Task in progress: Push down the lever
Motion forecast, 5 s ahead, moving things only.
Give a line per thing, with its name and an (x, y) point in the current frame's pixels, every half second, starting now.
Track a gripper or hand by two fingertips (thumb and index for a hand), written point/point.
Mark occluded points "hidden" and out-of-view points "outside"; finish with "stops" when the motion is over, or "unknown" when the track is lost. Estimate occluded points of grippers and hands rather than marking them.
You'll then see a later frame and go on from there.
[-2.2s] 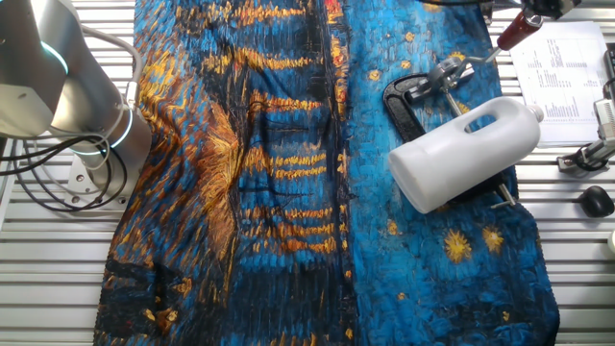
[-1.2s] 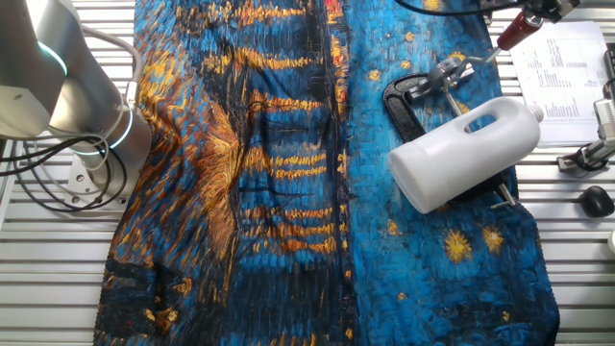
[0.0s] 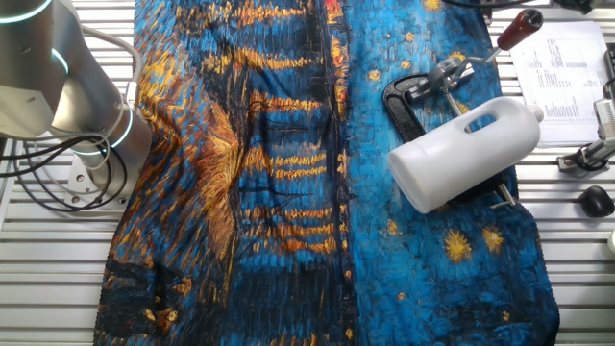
gripper: (556, 1)/(556, 1) (557, 6)/(557, 6) (558, 13)/(558, 13) (558, 17)/(558, 17) (555, 20)/(555, 20) (550, 20)/(550, 20) (547, 21)/(547, 21) (543, 21)/(543, 21) stops

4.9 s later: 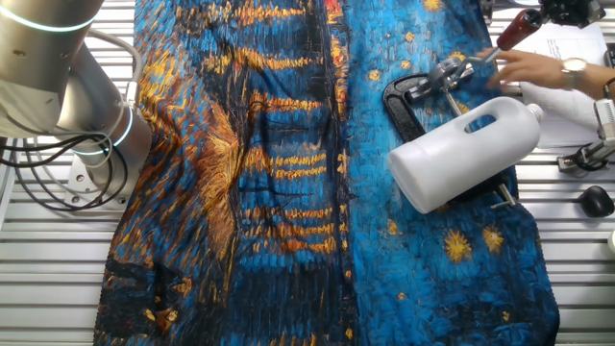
lever with red wooden handle: (506, 39) (506, 39) (506, 39) (504, 39) (503, 39) (500, 40) (498, 40) (493, 42) (487, 43) (480, 45) (473, 48)
human hand with wristwatch: (502, 54)/(475, 55) (484, 54)/(455, 58) (483, 59)/(460, 67) stops
gripper: (542, 19)/(542, 19) (541, 19)/(541, 19) (541, 19)/(541, 19) (539, 21)/(539, 21) (534, 20)/(534, 20) (531, 20)/(531, 20) (527, 22)/(527, 22) (517, 25)/(517, 25) (509, 30)/(509, 30) (500, 34)/(500, 34) (490, 37)/(490, 37)

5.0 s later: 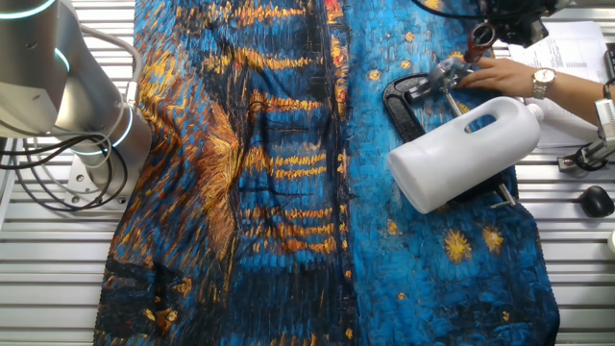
lever with red wooden handle: (473, 48) (465, 52) (458, 56) (451, 60) (446, 63) (443, 65) stops
human hand with wristwatch: (483, 62)/(462, 67) (483, 61)/(462, 64) (484, 61)/(462, 63) (485, 61)/(462, 62) (485, 62)/(464, 67) (485, 62)/(464, 69) (487, 62)/(466, 69) (514, 42)/(496, 54) (558, 10)/(545, 31) outside outside
gripper: (490, 37)/(490, 37) (479, 44)/(479, 44) (470, 48)/(470, 48) (459, 53)/(459, 53) (451, 56)/(451, 56) (446, 58)/(446, 58) (442, 60)/(442, 60) (451, 52)/(451, 52) (469, 43)/(469, 43) stops

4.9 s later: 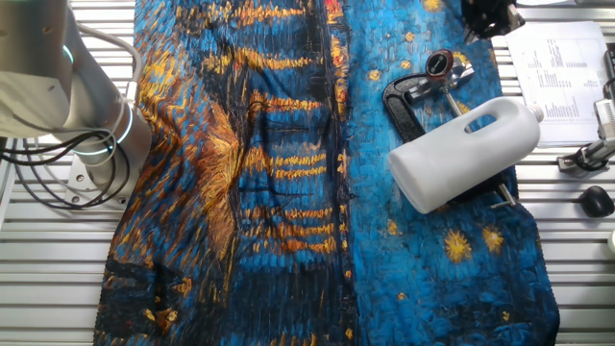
gripper: (468, 40)/(468, 40) (468, 40)/(468, 40) (460, 52)/(460, 52) (459, 64)/(459, 64) (454, 68)/(454, 68) (452, 66)/(459, 72) (450, 65)/(457, 72) (445, 61)/(453, 69) stops

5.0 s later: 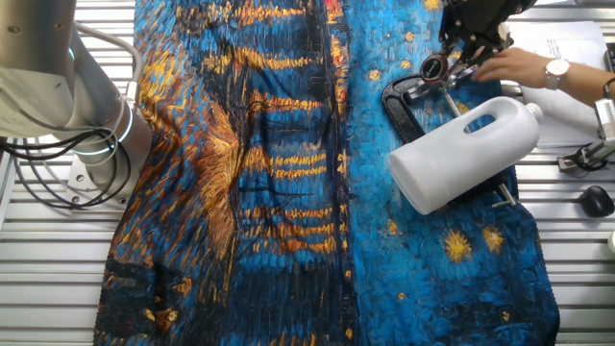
lever with red wooden handle: (434, 71) (430, 74) (425, 79) (419, 84) (414, 88) (411, 92) (409, 95) (405, 100) (401, 106) (399, 109) (398, 113)
human hand with wristwatch: (496, 56)/(474, 71) (488, 60)/(466, 71) (488, 60)/(465, 72) (487, 60)/(465, 69) stops
gripper: (442, 63)/(450, 70) (438, 66)/(445, 74) (433, 72)/(441, 79) (426, 76)/(433, 84) (425, 84)/(425, 85) (417, 84)/(424, 91) (414, 86)/(421, 94) (407, 94)/(414, 102) (402, 100)/(409, 107) (400, 104)/(406, 111) (398, 107)/(405, 115)

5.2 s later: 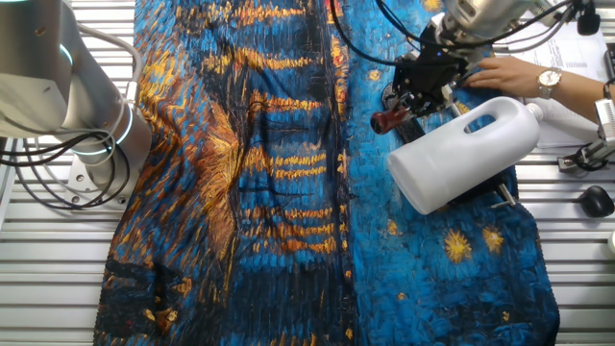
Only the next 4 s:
lever with red wooden handle: (398, 114) (396, 118) (395, 121) (394, 124) stops
gripper: (398, 108)/(405, 116) (396, 114)/(403, 121) (394, 117)/(401, 124) (394, 120)/(400, 127) (393, 123)/(399, 130) (392, 124)/(398, 131) (390, 124)/(396, 131) (394, 109)/(400, 117) (434, 107)/(434, 107)

